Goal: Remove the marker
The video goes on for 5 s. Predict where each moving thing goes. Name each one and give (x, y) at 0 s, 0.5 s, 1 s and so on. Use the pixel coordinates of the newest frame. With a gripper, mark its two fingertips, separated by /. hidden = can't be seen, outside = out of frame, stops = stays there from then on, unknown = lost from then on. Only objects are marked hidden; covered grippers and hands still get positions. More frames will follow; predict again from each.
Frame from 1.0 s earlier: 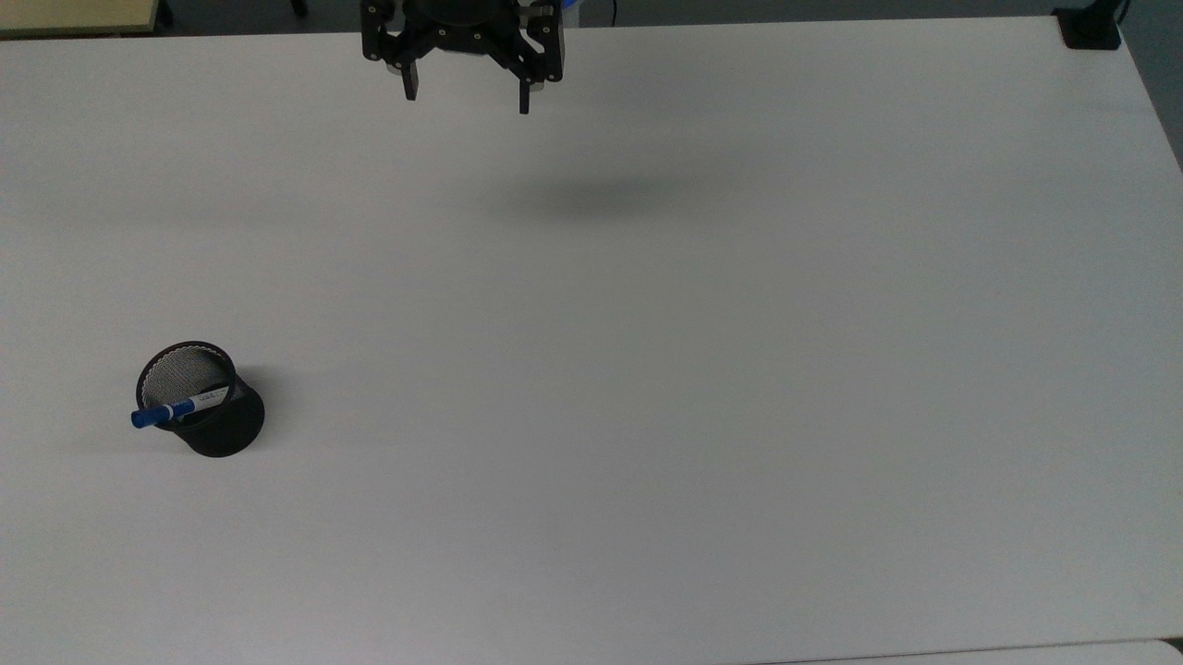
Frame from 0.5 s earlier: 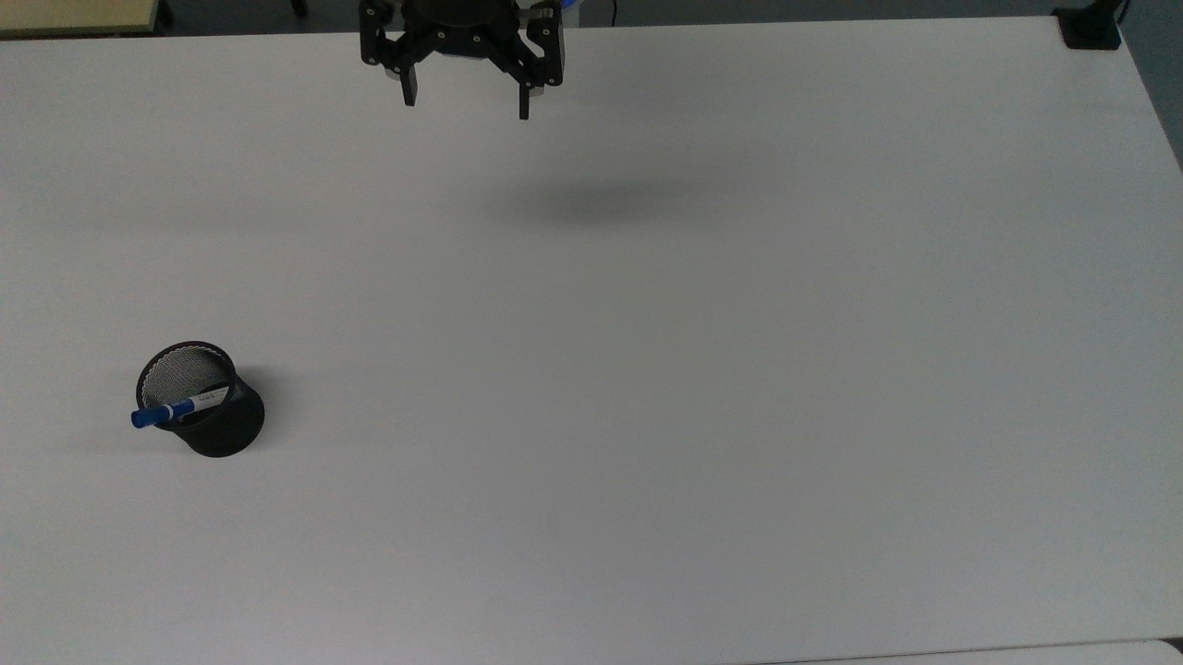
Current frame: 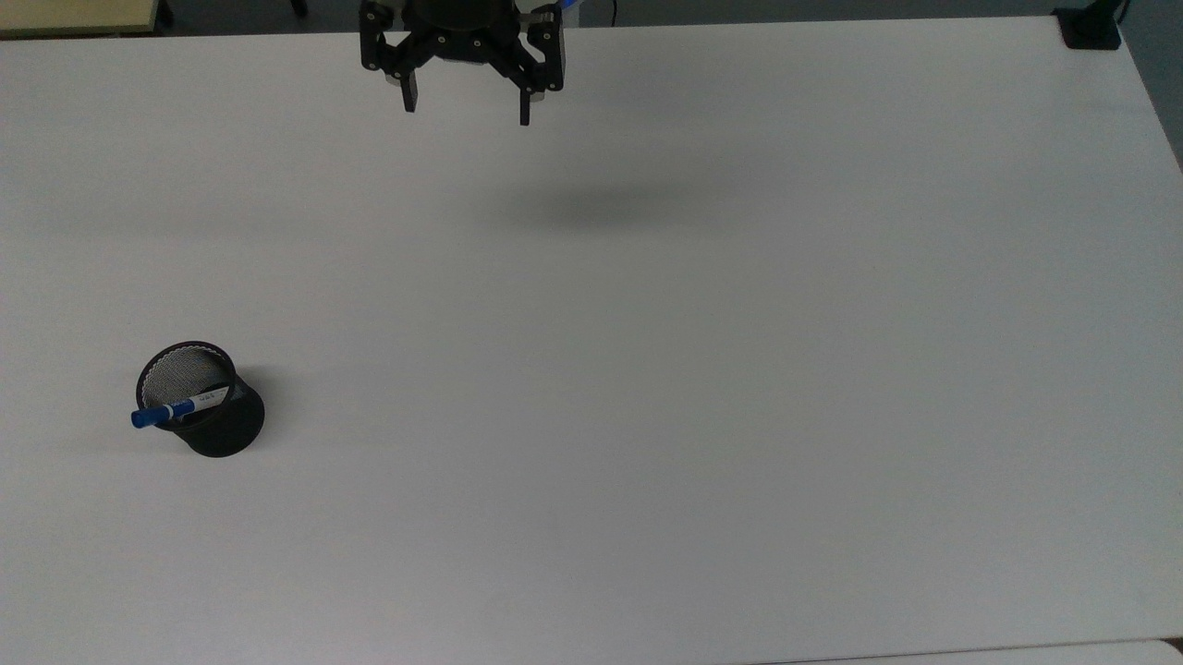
blue and white marker: (189, 405) (189, 405) (189, 405) (189, 405) (189, 405) (189, 405) (190, 406) (185, 410) (161, 405) (163, 374) (289, 367)
gripper: (415, 104)/(520, 117) (404, 143)/(507, 156) (256, 198)/(356, 224) (92, 257)/(180, 297) (58, 333)/(130, 375) (88, 382)/(142, 413) (135, 413)/(165, 429) (143, 419)/(158, 427) (101, 413)/(116, 422) (90, 376)/(107, 384) (262, 386)/(280, 390)

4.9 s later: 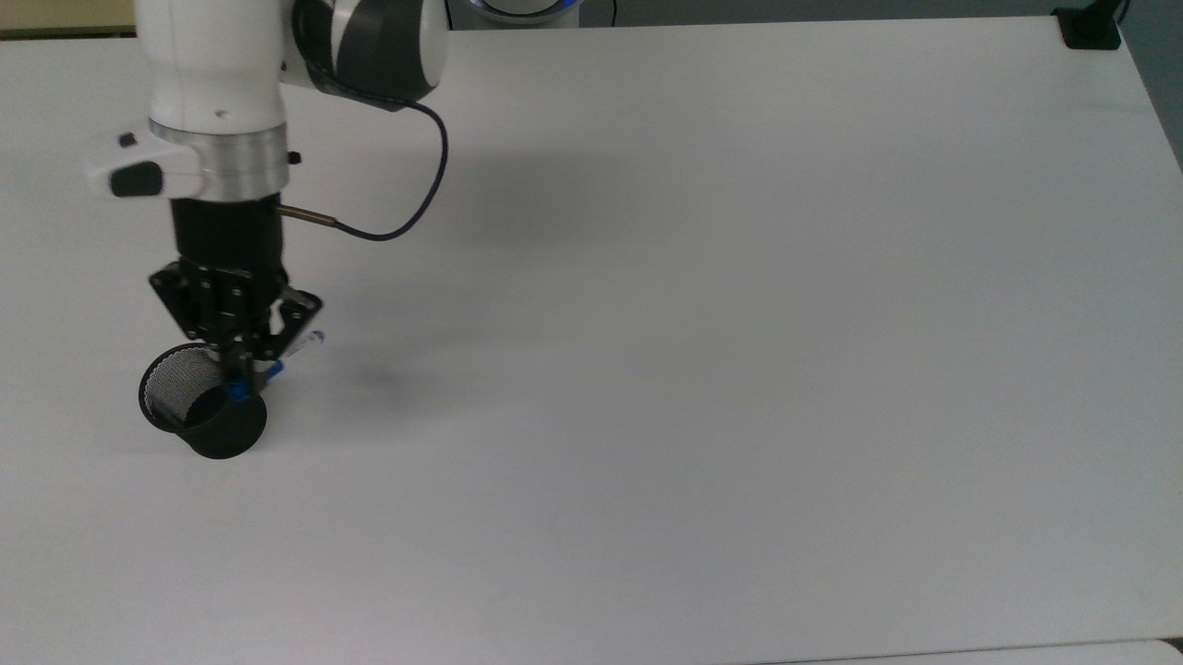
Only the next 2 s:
blue and white marker: (277, 366) (360, 371) (393, 378) stops
gripper: (233, 386)/(252, 391) (368, 395)/(386, 395) (381, 393)/(452, 390) (444, 266)/(541, 264) (447, 83)/(550, 88)

